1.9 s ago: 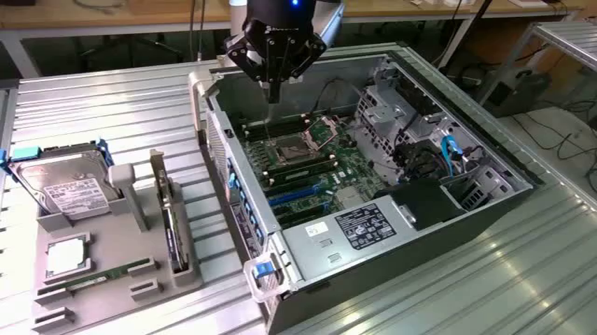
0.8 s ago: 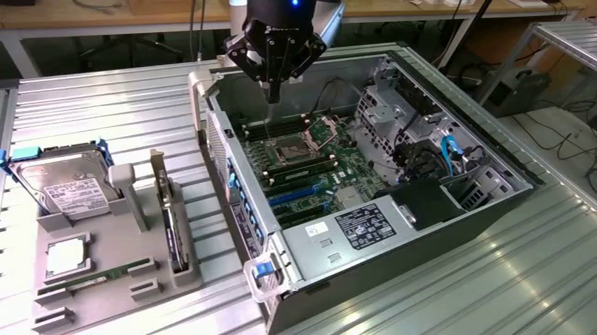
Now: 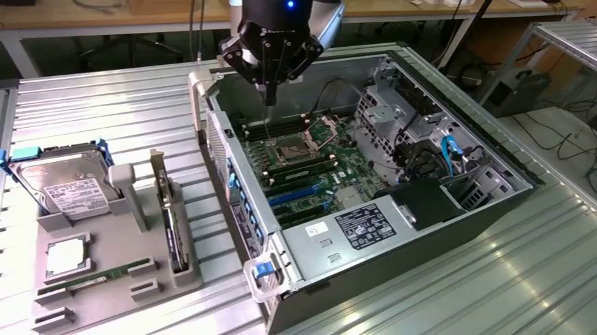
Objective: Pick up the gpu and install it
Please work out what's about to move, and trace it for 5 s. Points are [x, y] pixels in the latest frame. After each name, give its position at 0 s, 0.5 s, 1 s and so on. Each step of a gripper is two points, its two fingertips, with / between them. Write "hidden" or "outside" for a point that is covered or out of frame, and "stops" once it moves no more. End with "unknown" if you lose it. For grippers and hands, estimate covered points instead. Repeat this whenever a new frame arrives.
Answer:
black two-finger gripper: [267, 105]/[272, 105] [257, 114]/[262, 114] [237, 121]/[243, 121] [217, 127]/[224, 127] [197, 132]/[203, 132] [183, 140]/[190, 139] [169, 148]/[176, 147] [155, 156]/[162, 154] [150, 168]/[157, 167] stops

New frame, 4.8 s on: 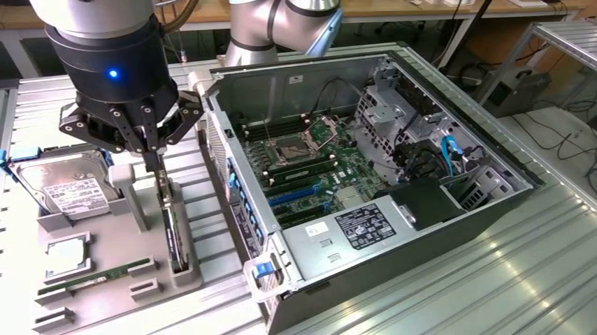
black two-finger gripper: [149, 171]/[157, 169] [149, 171]/[158, 169] [147, 173]/[162, 170] [142, 176]/[168, 172] [141, 181]/[170, 176] [142, 187]/[170, 181] [143, 192]/[171, 187] [144, 197]/[171, 191] [145, 201]/[171, 196] [147, 206]/[172, 200] [148, 210]/[173, 205]

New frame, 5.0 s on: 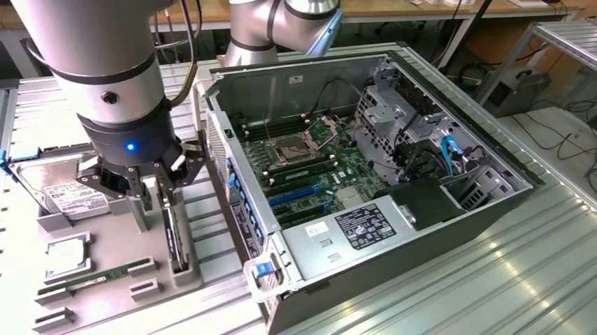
black two-finger gripper: [148, 210]/[173, 205] [150, 215]/[174, 209] [152, 220]/[175, 214] [154, 224]/[176, 219] [155, 228]/[178, 223] [156, 231]/[179, 225] [157, 232]/[179, 226] [157, 232]/[179, 227] [160, 232]/[178, 227] stops

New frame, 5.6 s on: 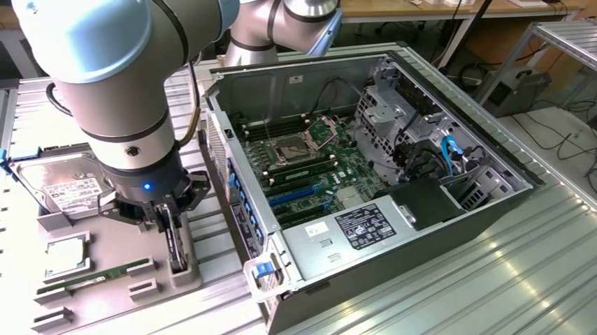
graphics card: [171, 227] [170, 226] [168, 222] [166, 216] [164, 208] [162, 200] [165, 191] [171, 181] [188, 166] [205, 151] [224, 136]
black two-finger gripper: [162, 231]/[177, 227] [161, 228]/[177, 225] [158, 224]/[175, 220] [155, 218]/[173, 214] [153, 209]/[171, 205] [151, 201]/[170, 196] [153, 190]/[173, 185] [158, 178]/[179, 173] [175, 162]/[196, 157] [192, 146]/[214, 141] [210, 131]/[232, 125]

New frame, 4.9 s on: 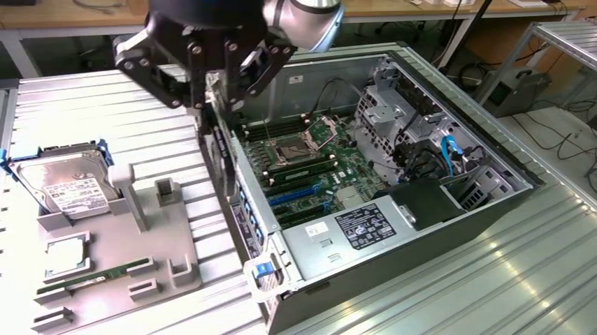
graphics card: [219, 139] [245, 126] [272, 116] [294, 110] [311, 109] [322, 106] [333, 104] [343, 103] [349, 106] stops
black two-finger gripper: [205, 134]/[228, 128] [230, 116]/[252, 111] [258, 105]/[278, 100] [282, 99]/[300, 94] [303, 100]/[320, 95] [315, 99]/[332, 93] [326, 98]/[342, 92] [337, 99]/[352, 93] [344, 102]/[358, 97] stops

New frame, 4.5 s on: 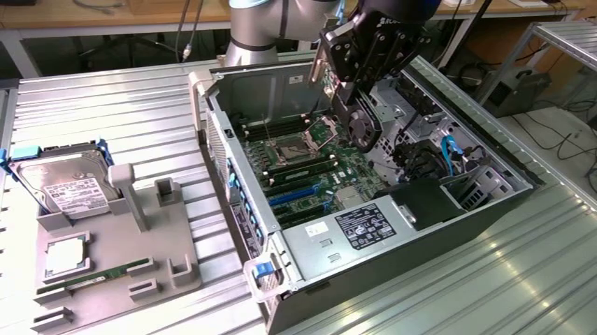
graphics card: [351, 109] [351, 109] [351, 109] [350, 109] [348, 108] [346, 107] [343, 108] [341, 108] [338, 110] stops
black two-finger gripper: [346, 105]/[360, 100] [346, 105]/[360, 100] [346, 105]/[360, 100] [345, 106]/[359, 100] [344, 107]/[358, 100] [343, 108]/[356, 100] [342, 109]/[354, 101] [341, 110]/[352, 102] [340, 112]/[350, 103] stops

